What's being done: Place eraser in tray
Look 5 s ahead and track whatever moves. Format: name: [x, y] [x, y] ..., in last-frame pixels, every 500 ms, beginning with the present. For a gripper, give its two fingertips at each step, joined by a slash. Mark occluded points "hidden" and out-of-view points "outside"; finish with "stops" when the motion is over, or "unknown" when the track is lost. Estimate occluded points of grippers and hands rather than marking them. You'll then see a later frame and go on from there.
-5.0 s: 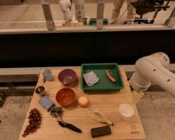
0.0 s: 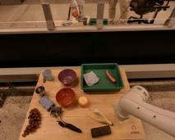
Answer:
robot's right gripper: [119, 125]/[111, 104] [117, 128]/[108, 107] [115, 130]/[105, 110] [114, 130]/[104, 110] [113, 131]/[102, 111] [114, 136]/[102, 115] outside/[101, 120] outside/[100, 122] outside/[99, 122] [107, 135]/[103, 128] [108, 130]/[107, 128]

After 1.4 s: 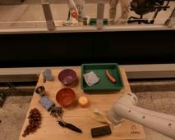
black rectangular eraser: [101, 132] [101, 132] [102, 132] [102, 132] [102, 132] [102, 132] [103, 132] [103, 132] [103, 128] [102, 124] [101, 119]
robot's right gripper: [114, 130]/[104, 110] [113, 131]/[102, 111] [114, 135]/[102, 114] [114, 138]/[102, 119] outside/[100, 122] outside/[99, 122] [108, 137]/[102, 127] [108, 131]/[107, 128] [109, 129]/[108, 126] [111, 126]/[109, 123] [112, 125]/[110, 121]

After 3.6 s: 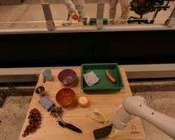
black rectangular eraser: [103, 132] [102, 127] [102, 123] [101, 118] [100, 114] [100, 109] [99, 104] [98, 100] [97, 95] [97, 90] [96, 86]
robot's right gripper: [108, 130]/[107, 128] [110, 129]/[108, 125] [111, 125]/[110, 123] [112, 124]/[110, 121] [112, 117]/[112, 116] [111, 112]/[110, 111] [110, 109]/[109, 107] [108, 104]/[108, 102] [104, 96]/[104, 95] [102, 89]/[101, 88] [100, 84]/[100, 83]

